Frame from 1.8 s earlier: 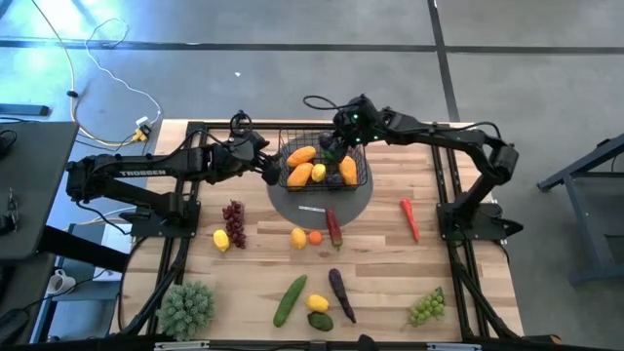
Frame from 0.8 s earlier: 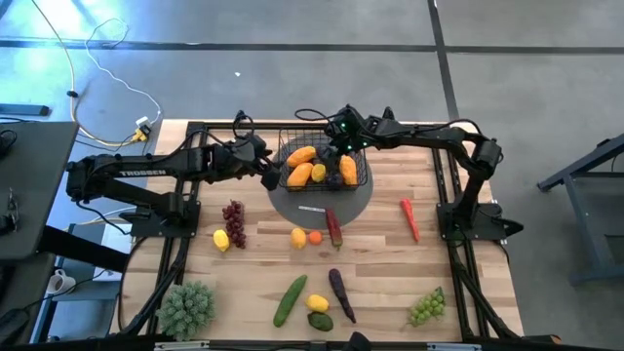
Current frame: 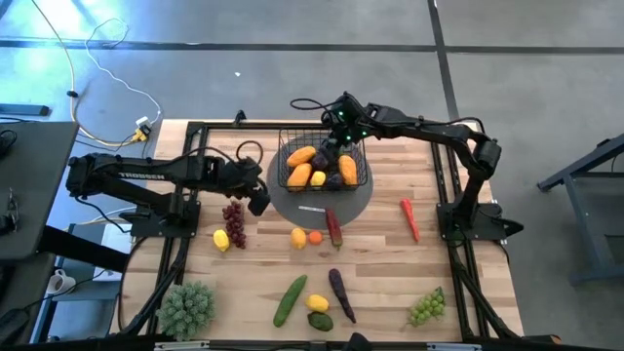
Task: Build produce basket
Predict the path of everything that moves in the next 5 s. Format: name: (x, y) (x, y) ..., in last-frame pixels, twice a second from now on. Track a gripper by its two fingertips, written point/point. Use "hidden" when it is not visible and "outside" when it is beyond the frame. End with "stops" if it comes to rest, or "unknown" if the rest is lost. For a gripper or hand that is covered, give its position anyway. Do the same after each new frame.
yellow lemon: (221, 240) (221, 240) (221, 240) (221, 240) hidden hidden hidden hidden hidden hidden (236, 210)
robot's left gripper: (259, 186)/(268, 196) (238, 210)/(250, 218) (220, 225)/(234, 232) (213, 228)/(228, 231) (209, 236)/(226, 235) (210, 238)/(226, 237) (211, 241)/(227, 239) (213, 244)/(229, 241) (212, 242)/(223, 241) (218, 238)/(227, 239) (230, 222)/(239, 223)
robot's right gripper: (319, 149)/(328, 138) (318, 147)/(329, 136) (314, 167)/(326, 155) (314, 178)/(325, 164) (320, 182)/(328, 167) (323, 184)/(331, 168) (323, 184)/(331, 168) (325, 184)/(332, 168) (326, 185)/(333, 169) (328, 184)/(337, 169) (325, 197)/(335, 182)

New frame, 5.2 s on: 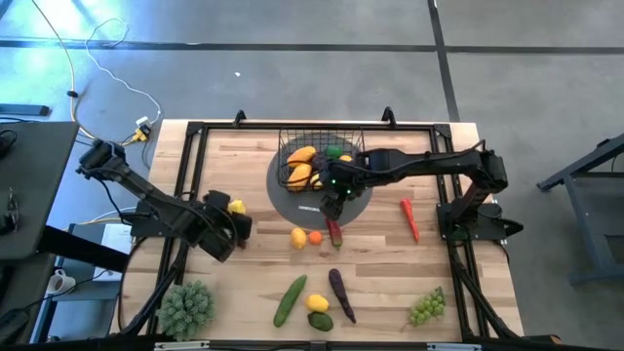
yellow lemon: (236, 210) (253, 190) (270, 168) (284, 142) (296, 137) (307, 146) (311, 158) (314, 167) stops
robot's left gripper: (233, 213)/(242, 216) (246, 193)/(254, 198) (269, 170)/(276, 175) (280, 138)/(286, 143) (294, 135)/(299, 141) (306, 145)/(312, 153) (310, 157)/(316, 166) (307, 147)/(315, 158) (283, 130)/(292, 140) (258, 149)/(267, 159) (258, 176)/(264, 188)
robot's right gripper: (324, 204)/(334, 189) (323, 201)/(336, 187) (330, 162)/(345, 150) (338, 138)/(353, 127) (339, 121)/(354, 111) (342, 117)/(358, 108) (341, 116)/(358, 108) (338, 129)/(353, 121) (328, 157)/(341, 145) (321, 200)/(331, 185) (317, 245)/(326, 229)

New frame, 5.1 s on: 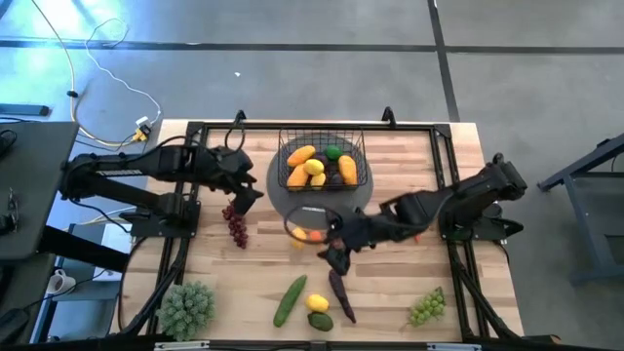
yellow lemon: (317, 303) (317, 303) (317, 303) (317, 303) (317, 303) hidden hidden hidden (305, 266) (308, 225) hidden
robot's left gripper: (257, 182)/(263, 194) (254, 191)/(260, 205) stops
robot's right gripper: (318, 253)/(326, 236) (318, 283)/(324, 262) (318, 304)/(322, 283) (315, 312)/(317, 291) (312, 309)/(314, 288) (313, 311)/(316, 291) (318, 305)/(322, 289) (312, 298)/(315, 290) (299, 280)/(304, 272) (300, 234)/(306, 227) (310, 181)/(317, 174)

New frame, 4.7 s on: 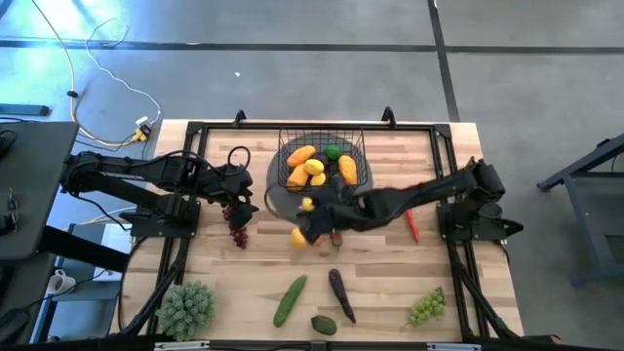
yellow lemon: (310, 205) hidden (331, 146) (331, 152) (332, 157) (332, 161) hidden hidden hidden hidden hidden
robot's left gripper: (253, 196)/(258, 209) (261, 194)/(267, 205) (271, 190)/(280, 200) (275, 195)/(283, 206) (276, 197)/(284, 208) (279, 203)/(281, 219) (287, 209)/(280, 225) (292, 222)/(281, 235) (299, 227)/(289, 240) (303, 234)/(292, 245) (309, 236)/(298, 247)
robot's right gripper: (304, 209)/(311, 202) (317, 169)/(323, 163) (325, 154)/(331, 149) (324, 164)/(329, 159) (324, 170)/(332, 162) (325, 168)/(336, 161) (319, 172)/(333, 168) (332, 164)/(347, 162) (335, 162)/(350, 160) stops

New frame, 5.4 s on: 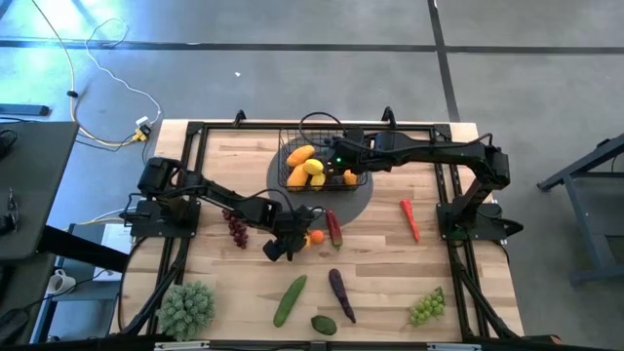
golden yellow lemon: (303, 239) (304, 236) (310, 207) (316, 171) (318, 159) (319, 166) (320, 174) (321, 179) stops
robot's left gripper: (308, 235)/(297, 246) (306, 235)/(299, 245) (307, 210)/(303, 222) (318, 159)/(322, 171) (317, 150)/(323, 160) (319, 161)/(325, 171) (319, 163)/(326, 172) (321, 165)/(327, 175) (319, 161)/(323, 173) (290, 177)/(293, 190) (273, 188)/(275, 203)
robot's right gripper: (337, 164)/(352, 161) (338, 165)/(353, 161) (344, 157)/(359, 152) (349, 154)/(363, 146) (350, 153)/(363, 145) (350, 152)/(364, 143) (351, 157)/(364, 148) (351, 157)/(364, 148) (347, 170)/(359, 160) (334, 193)/(345, 182) (322, 217)/(333, 208)

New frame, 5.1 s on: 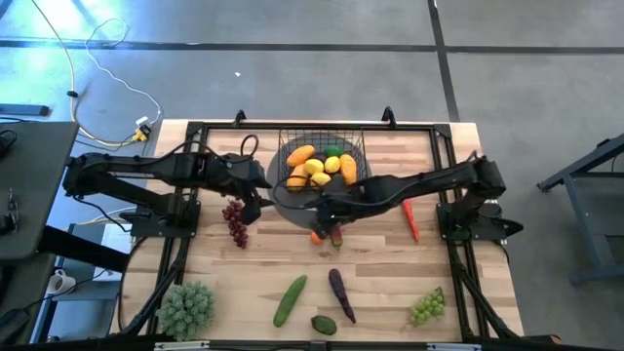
small orange: (317, 237) hidden hidden hidden hidden hidden hidden hidden (319, 146) hidden hidden
robot's left gripper: (272, 188)/(274, 202) (271, 188)/(273, 202) (270, 187)/(272, 202) (255, 180)/(260, 194) (245, 179)/(250, 194) (245, 179)/(249, 193) (245, 179)/(249, 193) (246, 179)/(250, 193) (248, 178)/(254, 192) stops
robot's right gripper: (319, 220)/(331, 210) (313, 230)/(324, 221) (307, 237)/(318, 227) (308, 238)/(319, 229) (311, 242)/(321, 232) (313, 241)/(320, 236) (310, 236)/(316, 231) (307, 202)/(314, 197) (312, 161)/(318, 156) (319, 149)/(325, 144) (317, 156)/(324, 149)

